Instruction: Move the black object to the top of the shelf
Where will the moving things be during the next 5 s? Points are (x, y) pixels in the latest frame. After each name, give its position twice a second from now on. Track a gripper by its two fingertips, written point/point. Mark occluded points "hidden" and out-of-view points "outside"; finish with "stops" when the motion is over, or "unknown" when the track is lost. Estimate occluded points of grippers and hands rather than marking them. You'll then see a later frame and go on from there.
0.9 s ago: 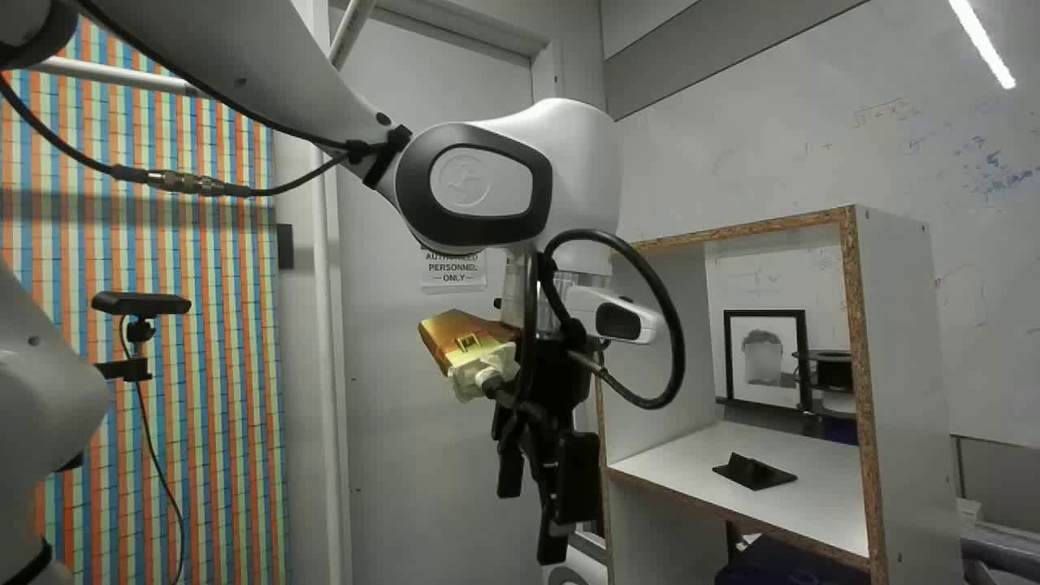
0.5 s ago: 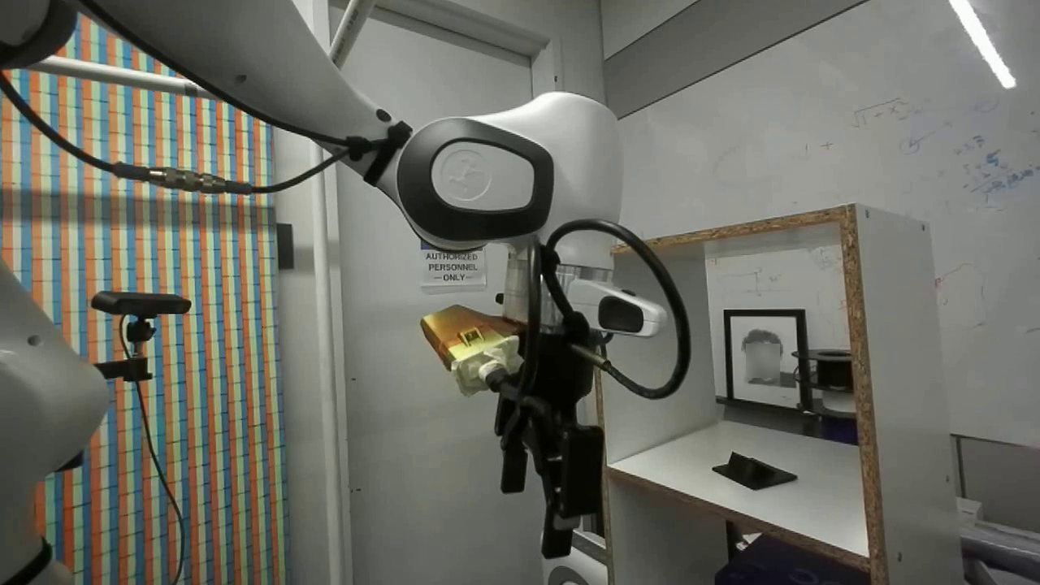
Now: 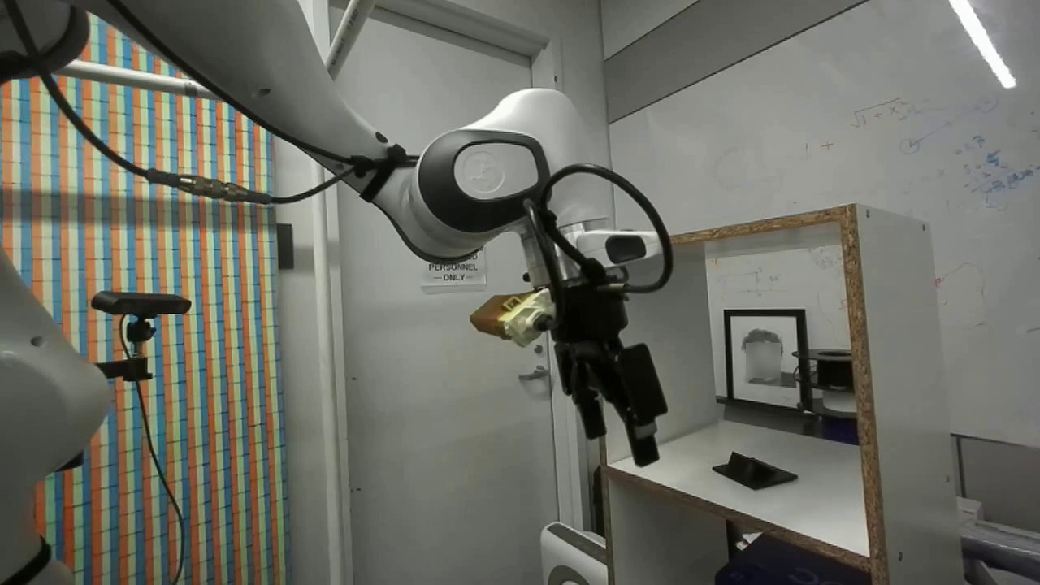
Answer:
black plastic stand: (754, 471) (754, 471) (754, 471) (754, 471) (763, 475) (744, 476) (694, 487) (641, 500) (600, 416) (608, 291) (645, 196)
gripper: (648, 462)/(599, 439) (740, 447)/(687, 426) (761, 485)/(707, 459) (775, 487)/(723, 460) (775, 485)/(747, 469) (760, 483)/(734, 470) (698, 497)/(677, 482) (636, 515)/(622, 496) (593, 424)/(586, 414) (580, 269)/(574, 267) (641, 198)/(631, 198)

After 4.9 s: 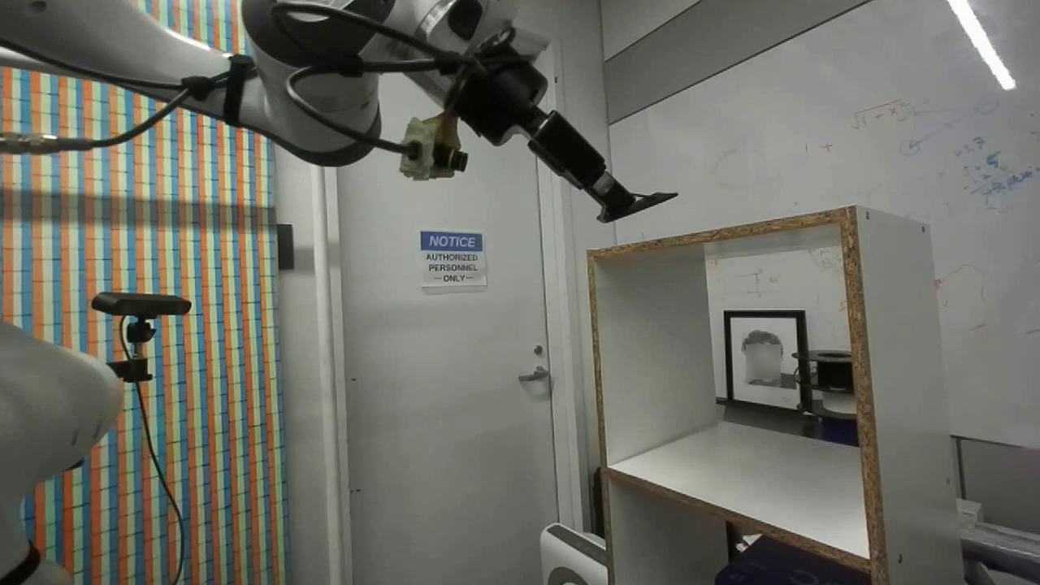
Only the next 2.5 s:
black plastic stand: (634, 203) (713, 158) (759, 218) stops
gripper: (630, 206)/(620, 205) (718, 153)/(702, 154) (775, 216)/(755, 214) (760, 217)/(727, 219) (673, 240)/(641, 244) (573, 341)/(536, 332)

